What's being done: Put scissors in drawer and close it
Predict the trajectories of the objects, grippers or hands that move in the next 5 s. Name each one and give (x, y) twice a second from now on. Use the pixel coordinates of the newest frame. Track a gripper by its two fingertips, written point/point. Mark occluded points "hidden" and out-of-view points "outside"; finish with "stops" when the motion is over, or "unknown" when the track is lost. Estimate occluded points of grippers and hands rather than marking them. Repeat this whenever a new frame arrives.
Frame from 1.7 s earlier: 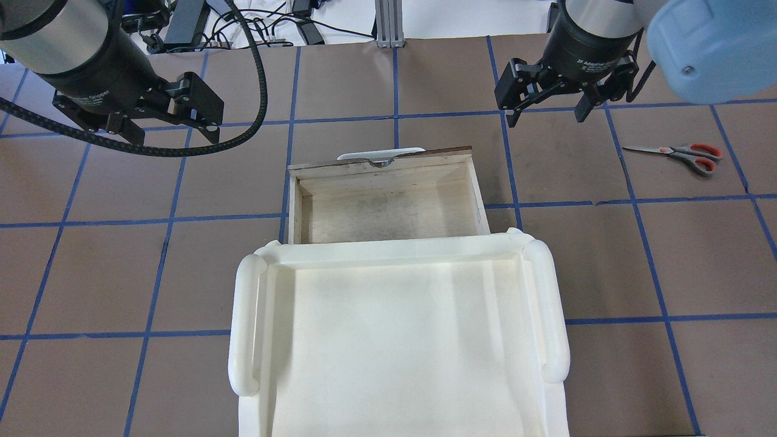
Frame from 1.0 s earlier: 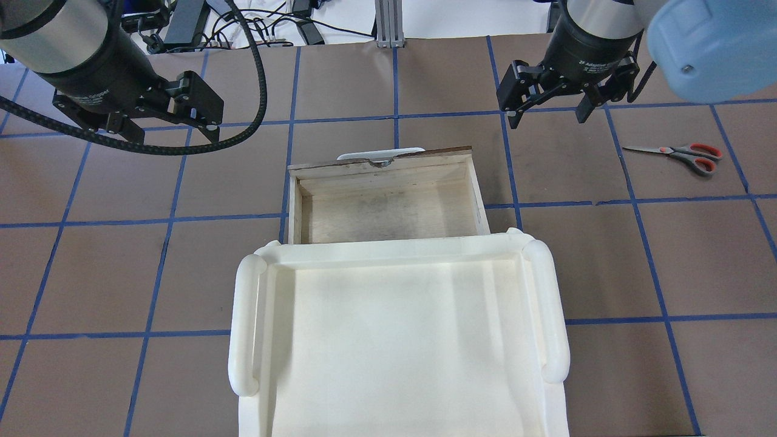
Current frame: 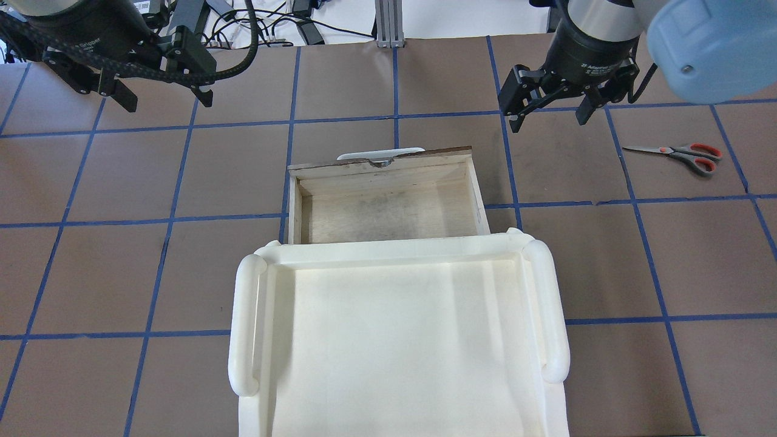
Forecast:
scissors with orange and grey handles: (682, 155) (682, 155) (682, 155) (682, 155) (682, 155) (682, 155) (682, 155) (683, 155) (693, 147) (659, 112) (587, 96)
robot's right gripper: (517, 127)/(578, 119) (591, 130)/(637, 107) (664, 131)/(687, 98) (677, 149)/(685, 114) (684, 160)/(681, 124) (683, 161)/(678, 126) (679, 167)/(674, 138) (675, 160)/(673, 147) (682, 152)/(680, 138) (649, 116)/(648, 100) (576, 100)/(576, 82)

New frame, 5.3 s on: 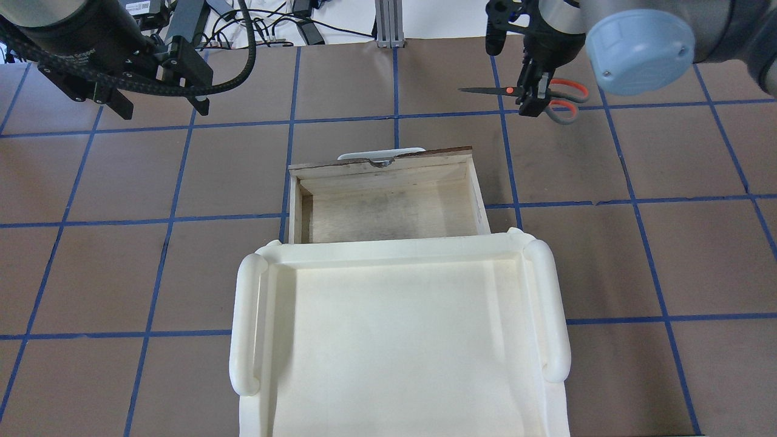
scissors with orange and grey handles: (537, 96) (454, 138) (420, 177) (400, 199) (400, 209) (400, 216) stops
robot's left gripper: (134, 115)/(204, 110) (134, 114)/(204, 110) (134, 115)/(204, 110) (134, 115)/(204, 110) (134, 114)/(204, 110) (133, 114)/(204, 110) (133, 115)/(204, 111) (149, 141)/(216, 137) (177, 151)/(238, 147) (215, 154)/(269, 146) (266, 125)/(317, 111)
robot's right gripper: (519, 106)/(520, 88) (439, 149)/(442, 131) (412, 188)/(413, 169) (391, 209)/(393, 192) (391, 219)/(393, 201) (384, 207)/(388, 174) (453, 145)/(467, 101) (526, 111)/(560, 74) (536, 103)/(590, 84) (536, 101)/(600, 95) (533, 102)/(596, 99)

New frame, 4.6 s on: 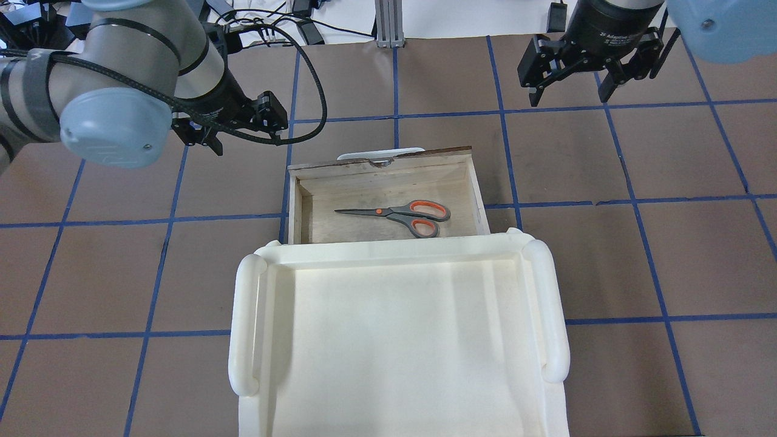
robot's left gripper: (223, 151)/(276, 142) (273, 121)/(323, 107) (307, 115)/(353, 103) (329, 119)/(373, 107) (354, 133)/(395, 122) (367, 152)/(407, 142) (368, 174)/(409, 168) (372, 182)/(412, 176) stops

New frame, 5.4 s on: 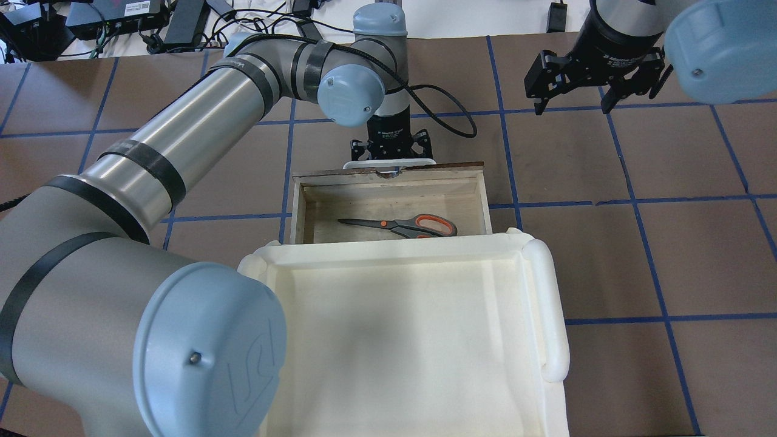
wooden drawer with white handle: (391, 214) (390, 222) (389, 239) (389, 256) (390, 268) (391, 277) (393, 286) stops
robot's left gripper: (372, 185)/(414, 178) (376, 192)/(419, 184) (374, 204)/(419, 196) (378, 219)/(424, 212) (375, 226)/(422, 219) (373, 233)/(420, 224) (375, 240)/(423, 230) (377, 245)/(426, 236) (377, 240)/(426, 231) (370, 224)/(418, 215) (338, 191)/(391, 180)

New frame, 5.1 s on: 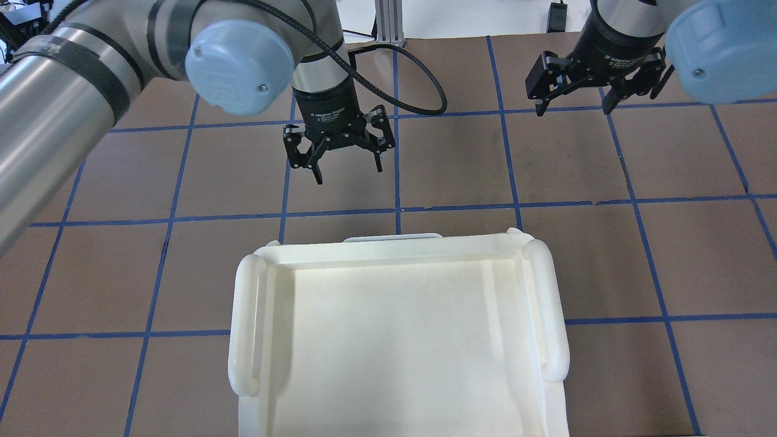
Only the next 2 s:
robot's left gripper: (323, 181)/(377, 168) (249, 134)/(307, 123) (184, 117)/(250, 111) (182, 161)/(248, 154) (183, 138)/(248, 134)

